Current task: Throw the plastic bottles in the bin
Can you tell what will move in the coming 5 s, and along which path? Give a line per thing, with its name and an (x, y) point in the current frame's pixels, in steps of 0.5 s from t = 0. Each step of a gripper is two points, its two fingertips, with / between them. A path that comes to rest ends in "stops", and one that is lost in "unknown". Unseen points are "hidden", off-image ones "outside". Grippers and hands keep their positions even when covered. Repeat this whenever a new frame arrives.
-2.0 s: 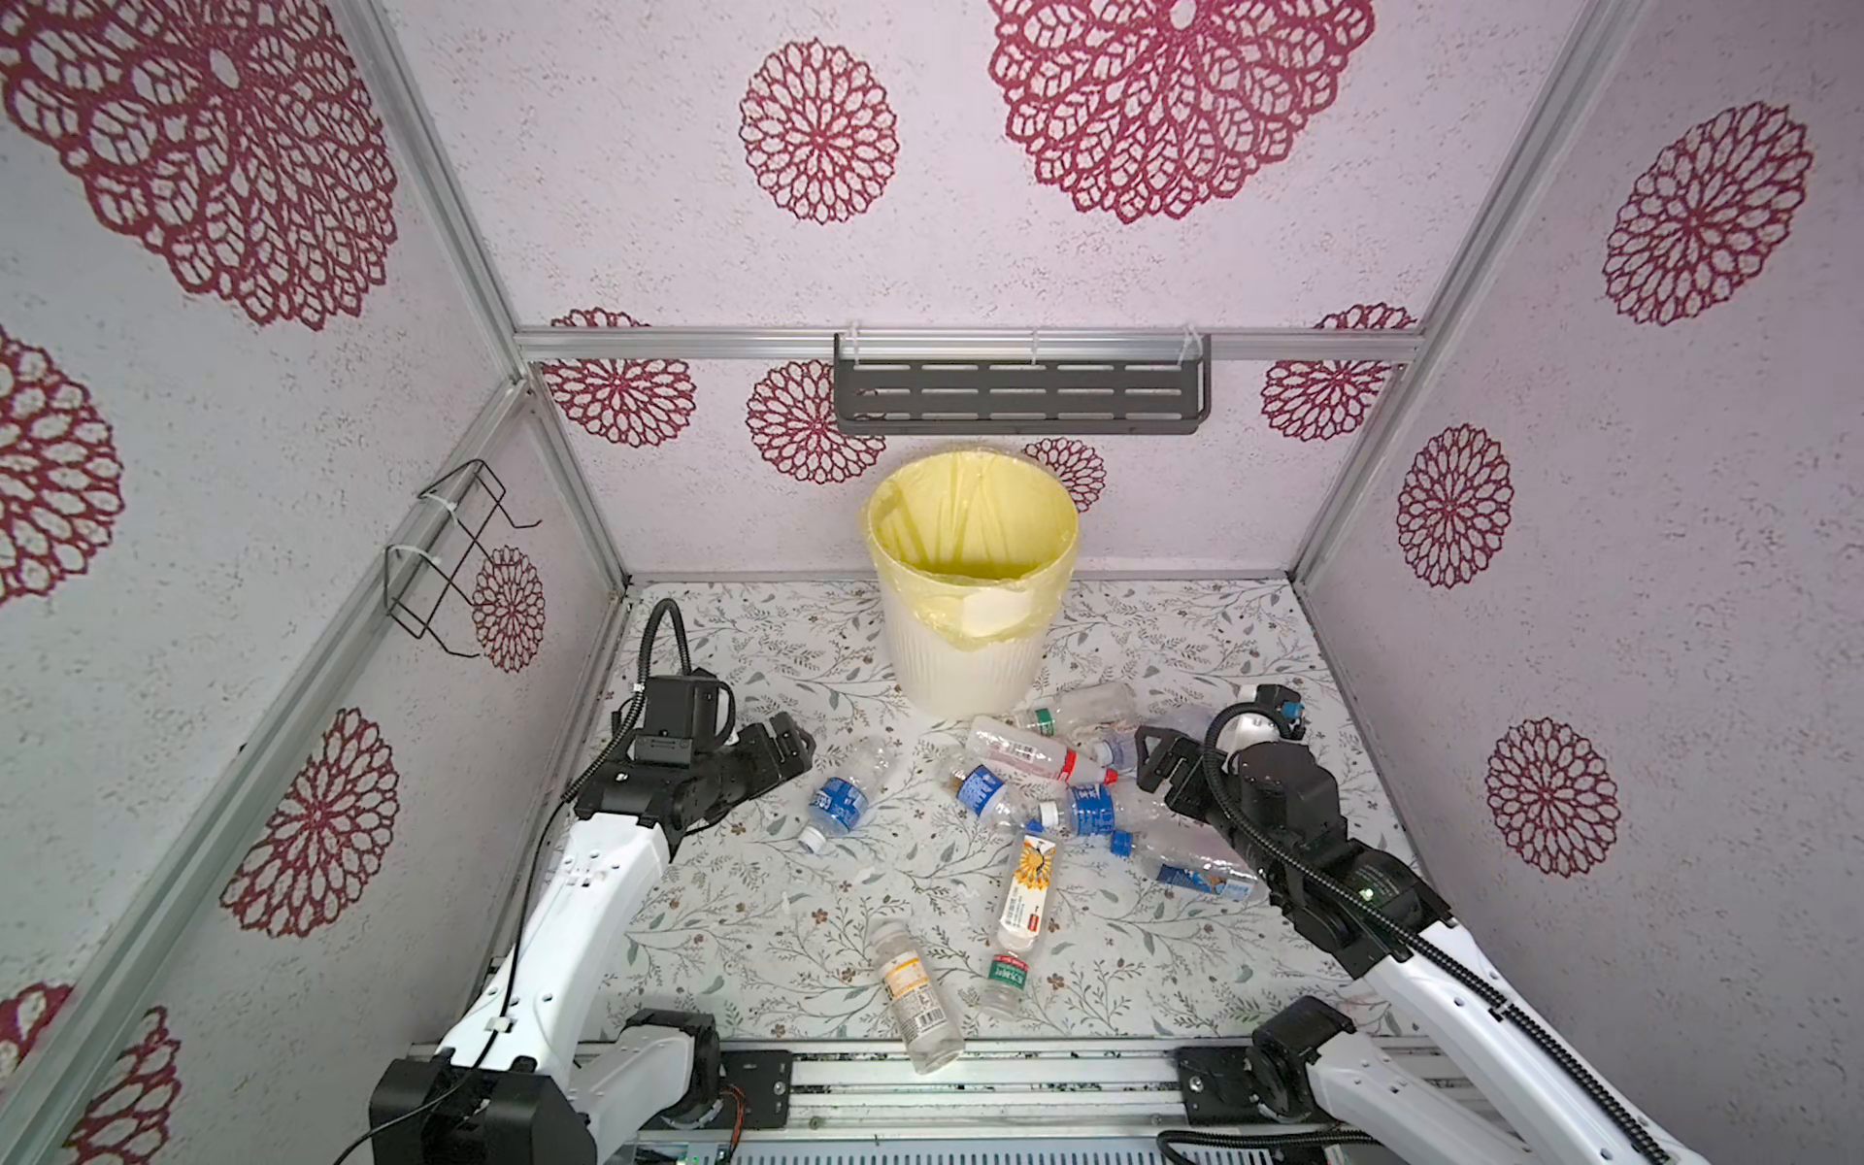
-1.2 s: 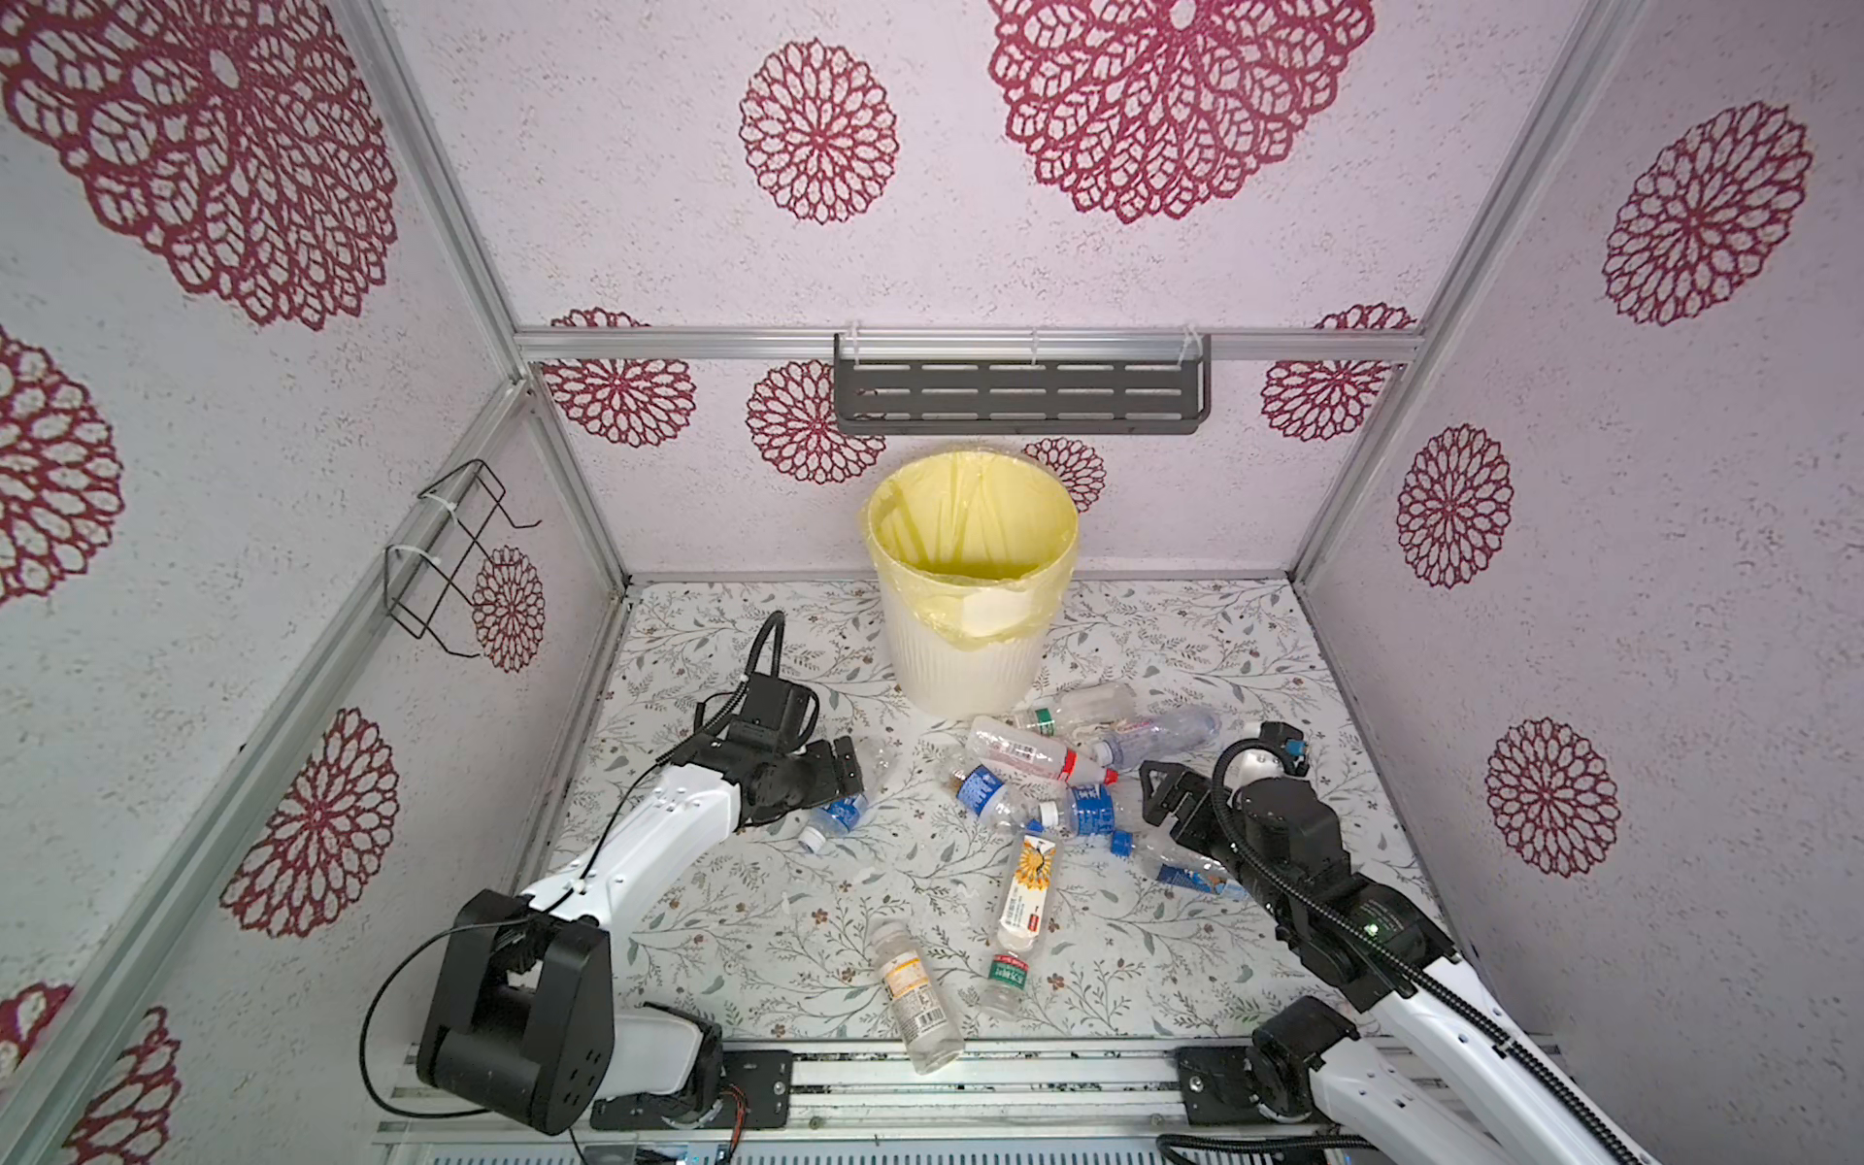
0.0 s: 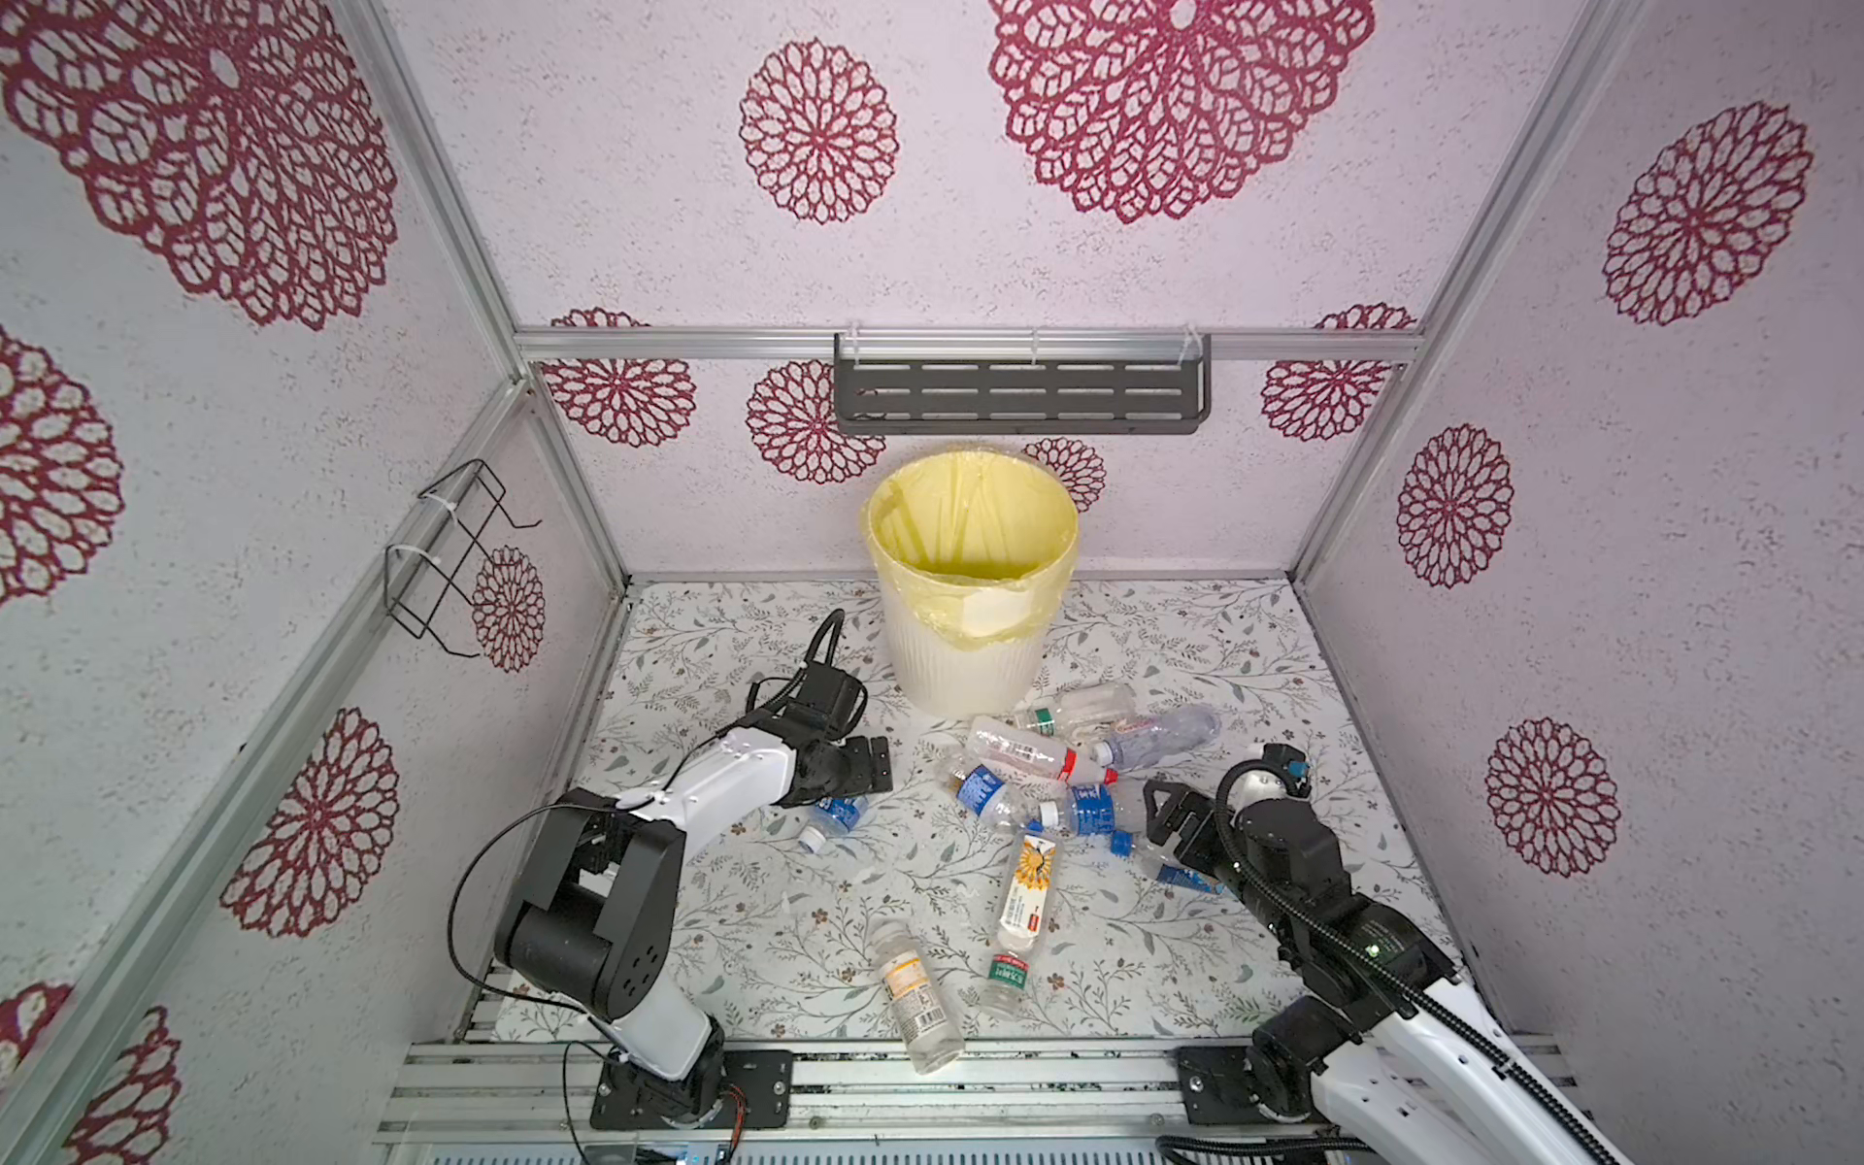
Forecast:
small blue-label bottle with white cap: (845, 795) (850, 798) (859, 798) (859, 749) (846, 703) (830, 661) (845, 623) (902, 589) (976, 574) hidden hidden
robot's left gripper: (816, 786)/(885, 775) (830, 796)/(888, 788) (842, 789)/(884, 784) (850, 735)/(890, 727) (836, 681)/(878, 672) (810, 655)/(849, 644) (806, 681)/(840, 669) (864, 476)/(924, 444) (840, 433)/(896, 391) (837, 502)/(897, 471) (809, 613)/(874, 590)

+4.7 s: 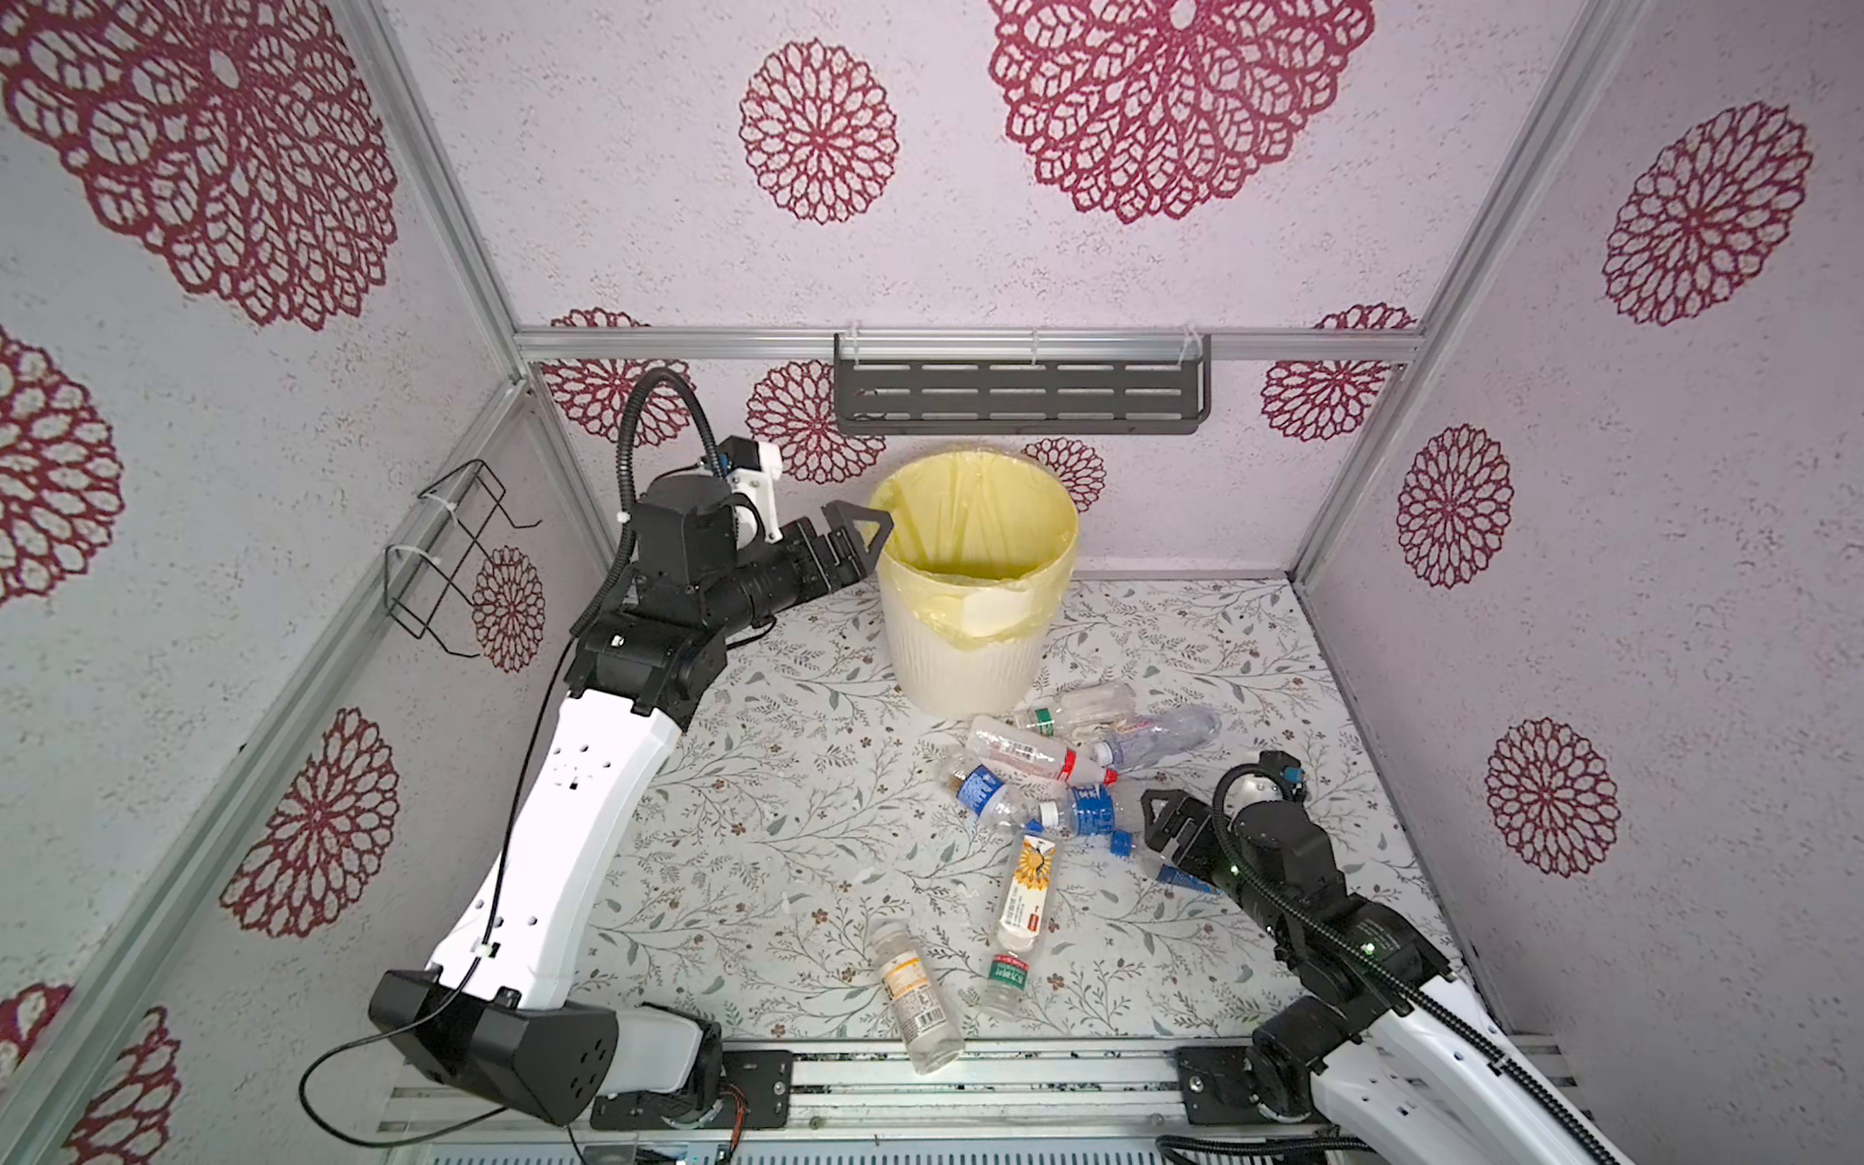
clear bottle with blue cap: (1191, 859) (1191, 859) (1191, 859) (1191, 859) (1191, 859) (1187, 864) (1181, 881) (1173, 892) stops
robot's left gripper: (829, 547)/(890, 520) (809, 654)/(872, 631) (811, 716)/(873, 691) (817, 741)/(875, 718) (823, 731)/(880, 710) (821, 737)/(880, 715) (815, 745)/(873, 721) stops
robot's right gripper: (1145, 797)/(1208, 829) (1149, 810)/(1216, 845) (1159, 815)/(1234, 852) (1162, 793)/(1239, 827) (1186, 778)/(1256, 820) (1198, 806)/(1266, 851) (1180, 815)/(1245, 859) (1159, 837)/(1218, 884) (1146, 845)/(1216, 884) (1141, 867)/(1216, 899) (1145, 884)/(1219, 915)

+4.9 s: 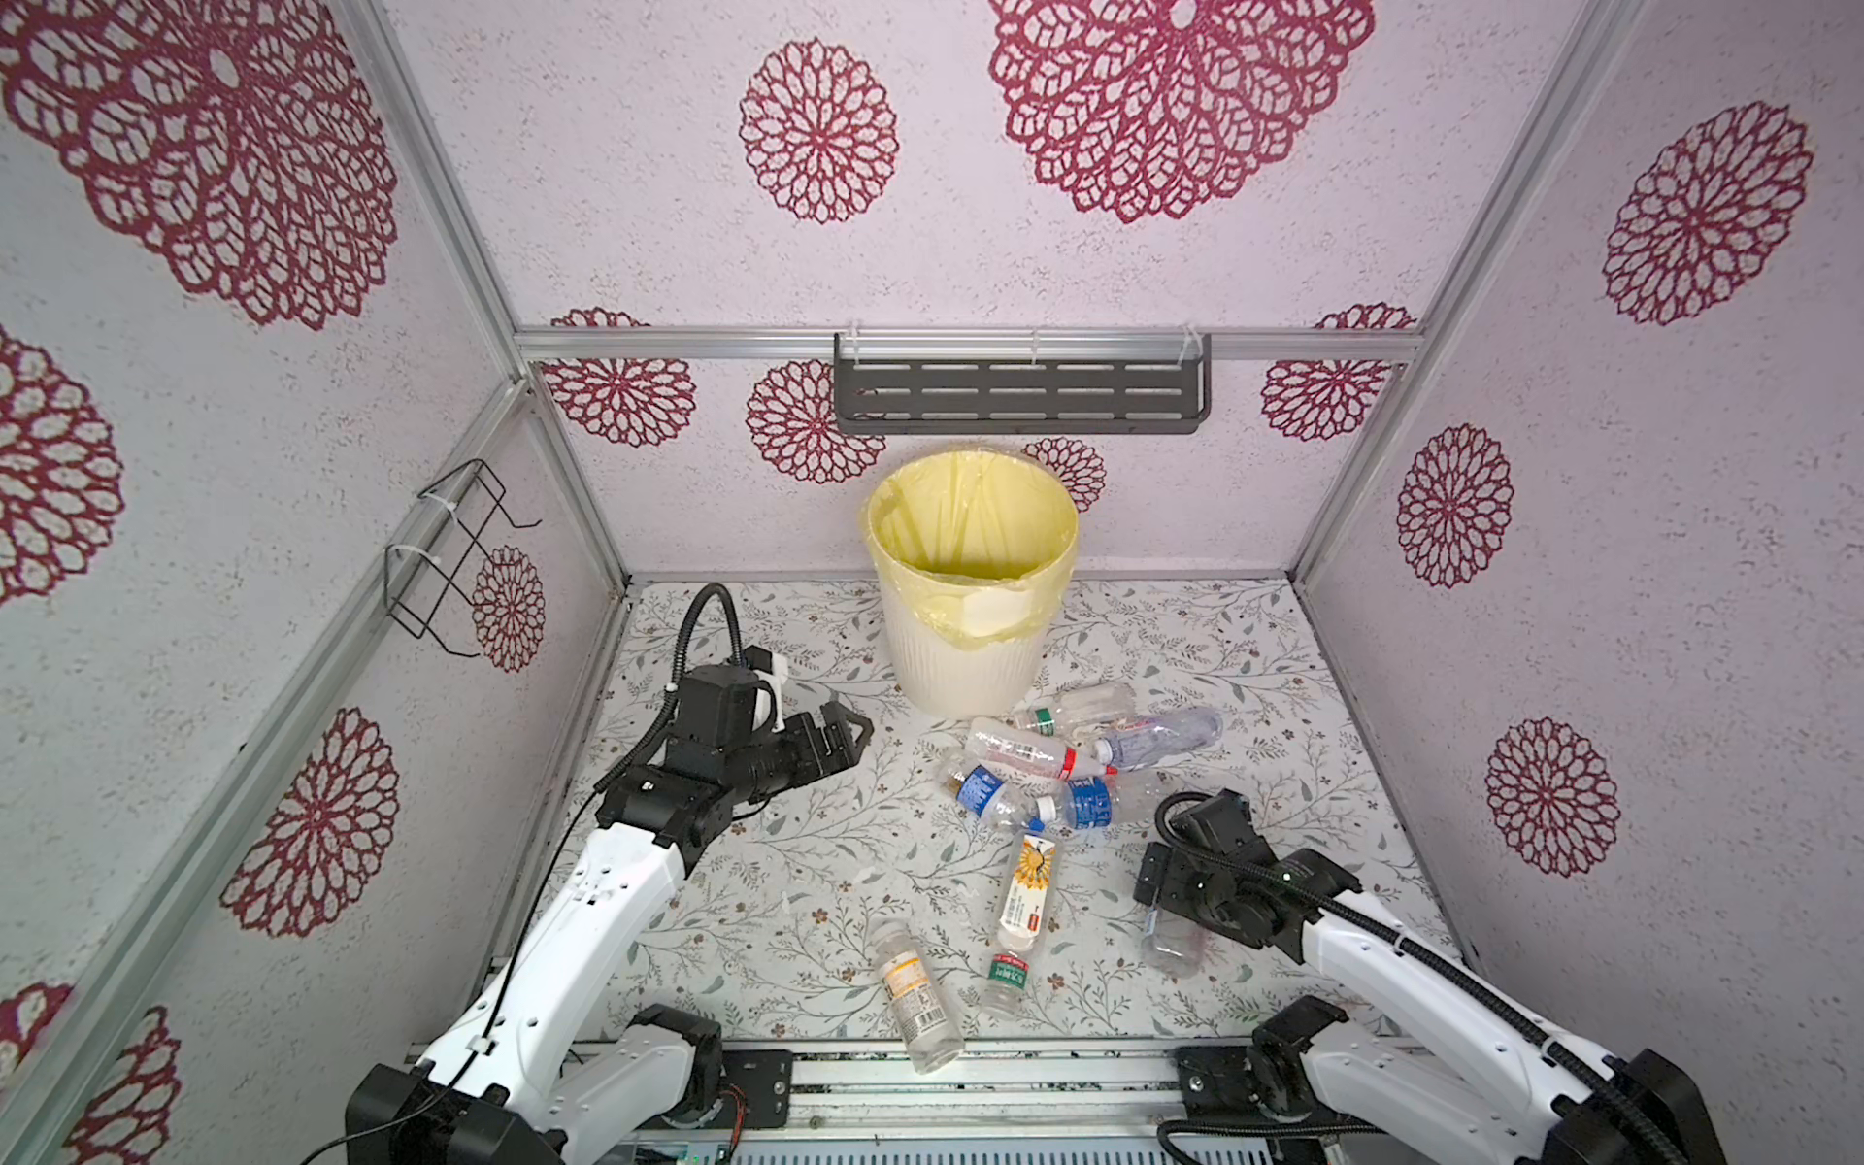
clear bottle with blue cap: (1180, 903) (1178, 899) (1177, 888) (1166, 861) (1155, 825) (1139, 768) (1125, 693) (1127, 628) (1148, 648) (1067, 546) hidden
robot's left gripper: (812, 752)/(872, 727) (812, 753)/(872, 728) (811, 768)/(870, 740) (802, 778)/(862, 747) (798, 787)/(858, 754) (800, 768)/(860, 738) (810, 764)/(869, 735) (807, 761)/(865, 731) (790, 770)/(844, 733) (793, 773)/(845, 732) (783, 758)/(835, 716)
robot's right gripper: (1141, 878)/(1217, 909) (1151, 889)/(1204, 913) (1150, 880)/(1191, 902) (1148, 856)/(1184, 876) (1135, 808)/(1171, 826) (1120, 752)/(1154, 768) (1110, 684)/(1143, 698) (1111, 621)/(1143, 636) (1148, 651)/(1177, 663) (1061, 528)/(1094, 544) (938, 469)/(1010, 489)

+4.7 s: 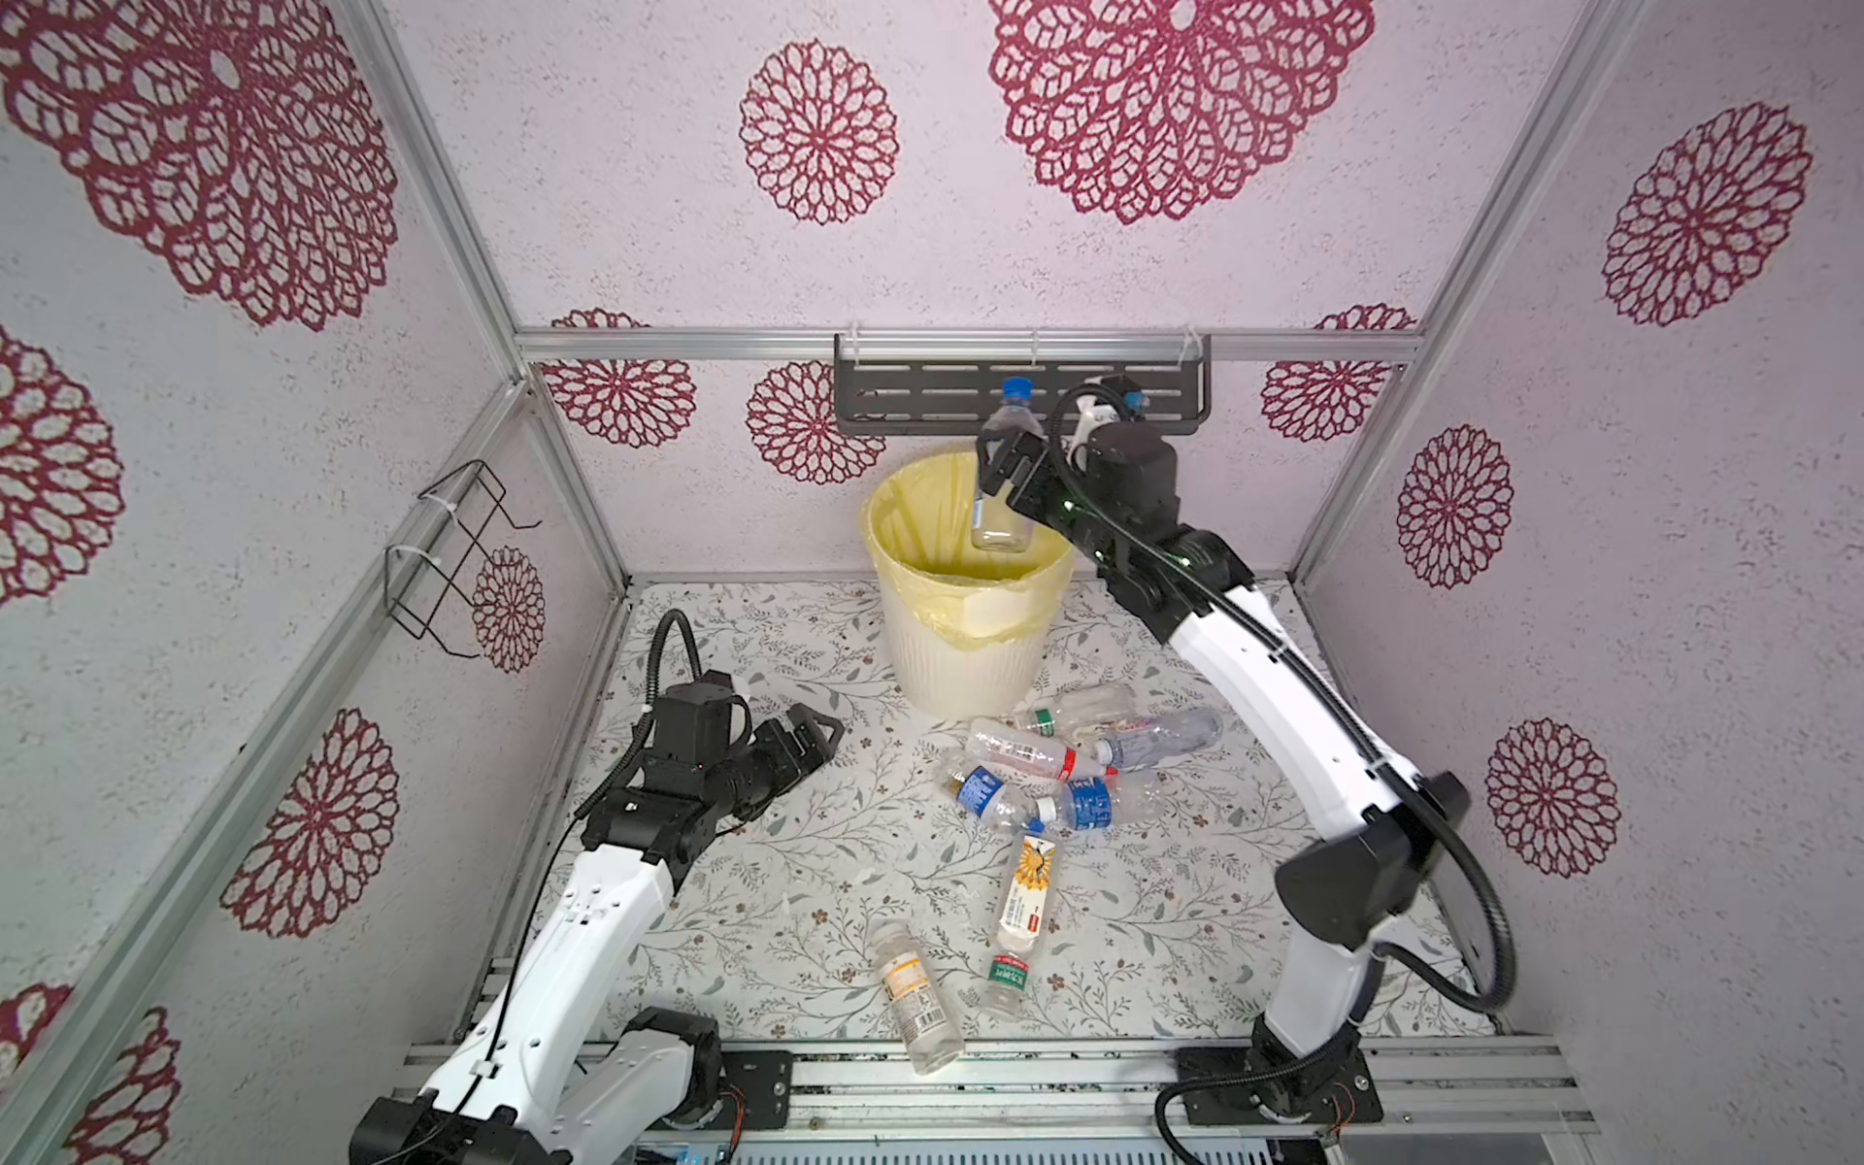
robot's left gripper: (790, 768)/(841, 726) (784, 762)/(834, 718) (791, 783)/(840, 739) (799, 792)/(852, 751) (798, 849)/(849, 804) (799, 911)/(849, 859) (815, 930)/(874, 877) (818, 948)/(880, 897) (852, 968)/(919, 922) (866, 987)/(933, 941) (901, 978)/(950, 947)
robot's right gripper: (983, 435)/(1046, 467) (1003, 484)/(1077, 503) (1102, 648)/(1173, 665) (1128, 731)/(1194, 748) (1097, 773)/(1165, 792) (1116, 787)/(1186, 811) (1122, 795)/(1194, 819) (1131, 809)/(1203, 835) (1141, 808)/(1210, 835) stops

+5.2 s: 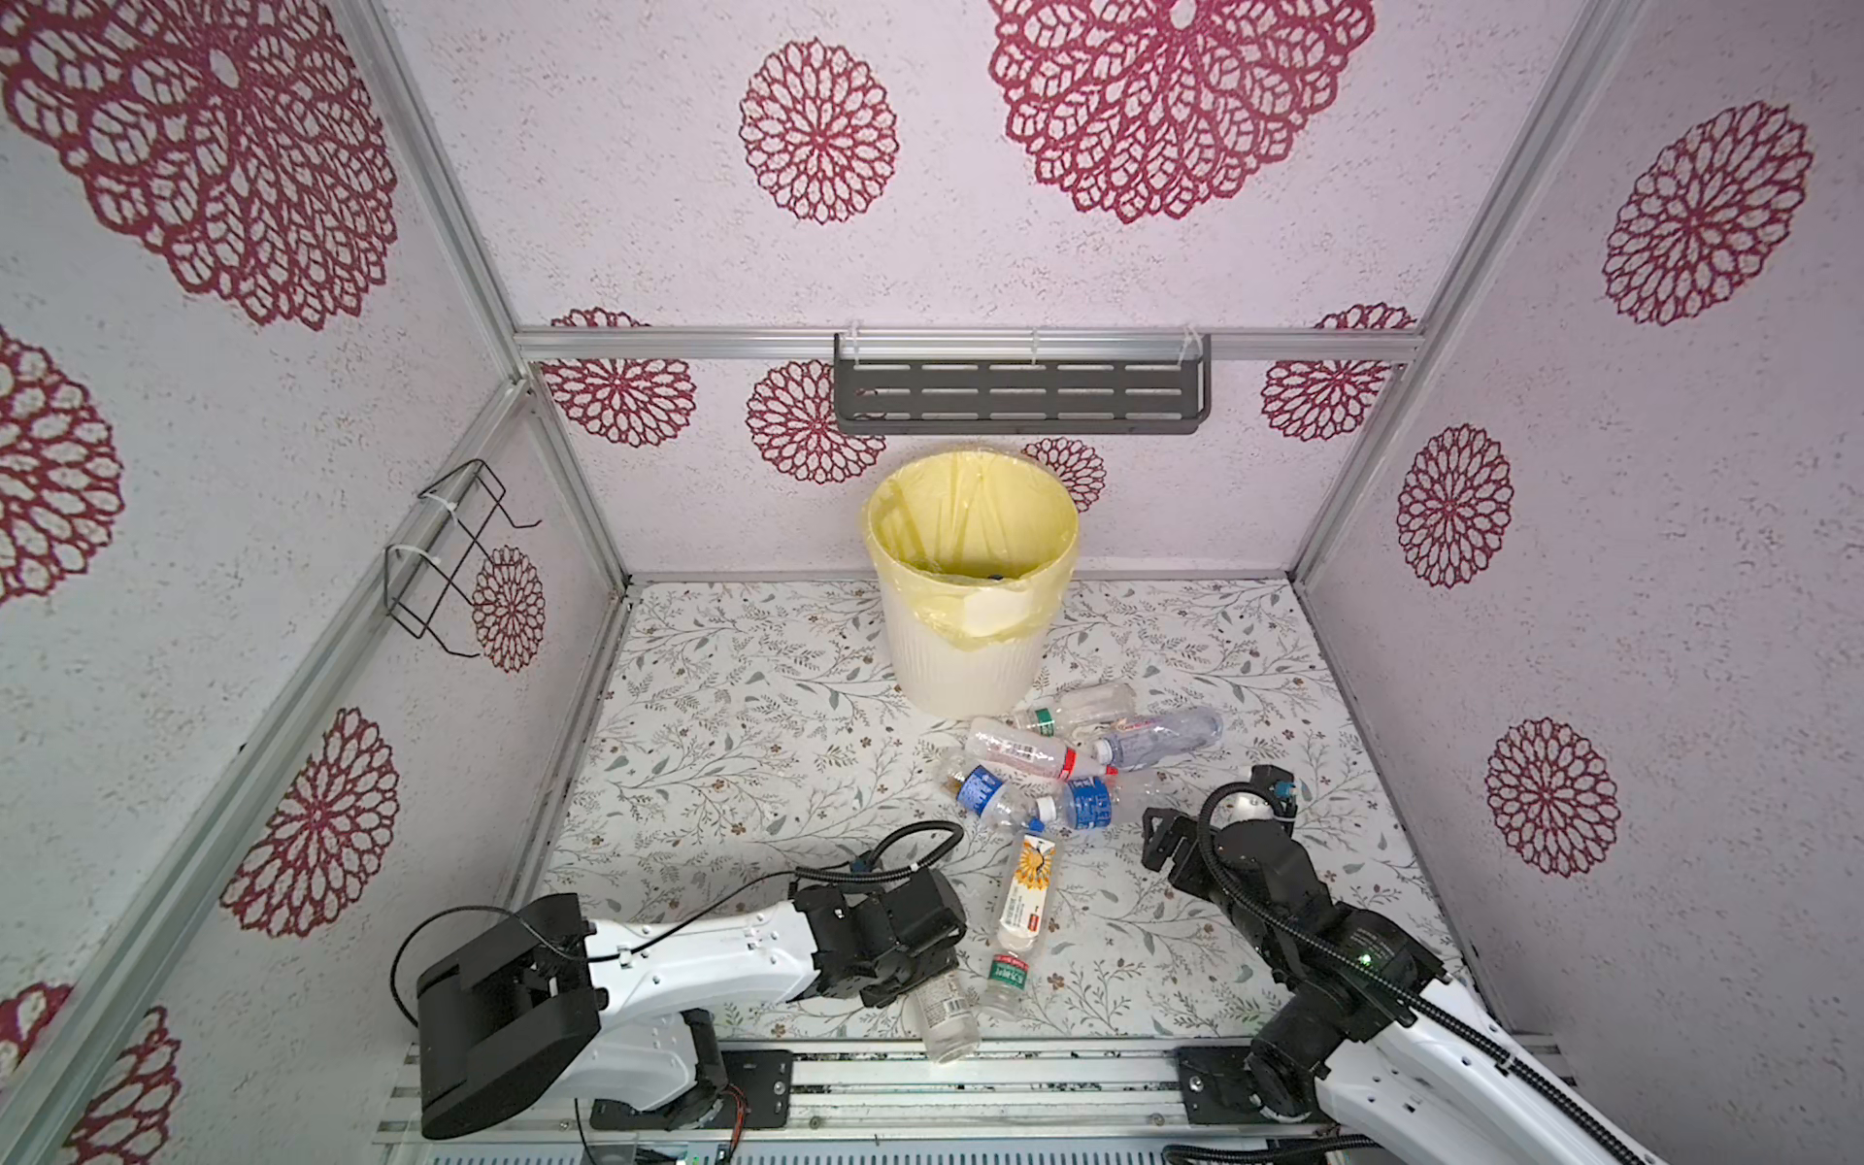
clear bottle with yellow-white label: (932, 993) (917, 936) (890, 830) (866, 750) (854, 733) (847, 691) (845, 617) (892, 554) (944, 516) hidden hidden
robot's left gripper: (907, 972)/(948, 948) (895, 926)/(934, 900) (876, 784)/(912, 758) (843, 729)/(877, 704) (836, 718)/(870, 694) (823, 689)/(854, 661) (823, 585)/(851, 559) (837, 526)/(863, 499) (898, 437)/(931, 385) (820, 450)/(852, 400) (793, 571)/(826, 522)
robot's right gripper: (1145, 816)/(1216, 844) (1147, 816)/(1216, 846) (1160, 805)/(1233, 841) (1166, 791)/(1236, 836) (1162, 786)/(1227, 834) (1155, 790)/(1228, 824) (1144, 786)/(1218, 813) (1148, 792)/(1221, 818) (1155, 778)/(1228, 808) (1161, 776)/(1227, 818) (1152, 792)/(1214, 840)

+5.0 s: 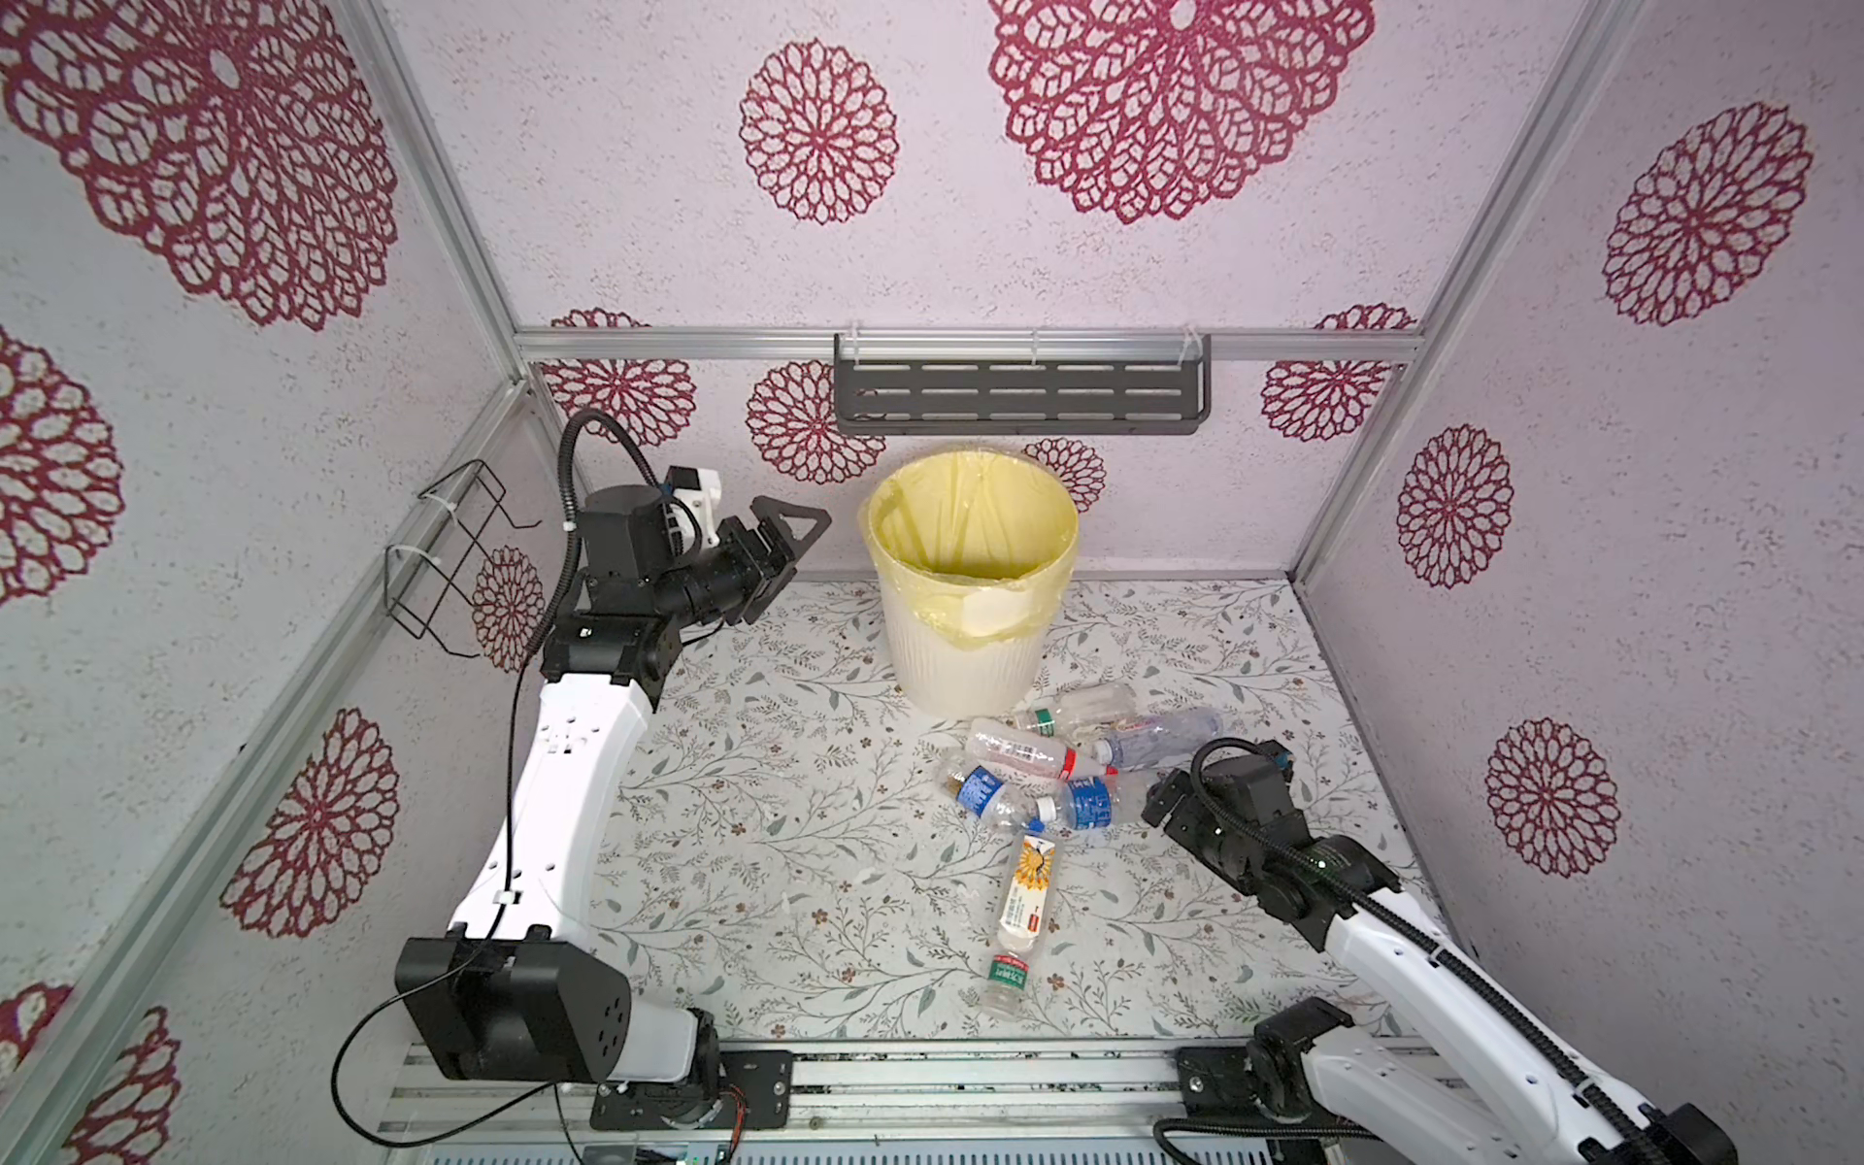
bottle with orange, white and green label: (1022, 906) (1022, 906) (1022, 906) (1022, 906) (1022, 906) (1022, 906) (1023, 906) (1025, 909) (1023, 908) (1030, 888) (1048, 877)
robot's left gripper: (793, 565)/(827, 517) (780, 642)/(820, 597) (780, 699)/(822, 654) (782, 721)/(822, 675) stops
robot's right gripper: (1152, 792)/(1215, 840) (1141, 801)/(1204, 849) (1096, 804)/(1161, 845) (1065, 821)/(1129, 860) (1019, 825)/(1088, 859) (1006, 844)/(1078, 873) (999, 854)/(1070, 881) (1013, 858)/(1058, 876) (1011, 851)/(1053, 868) (1020, 836)/(1062, 854) (1063, 812)/(1103, 831)

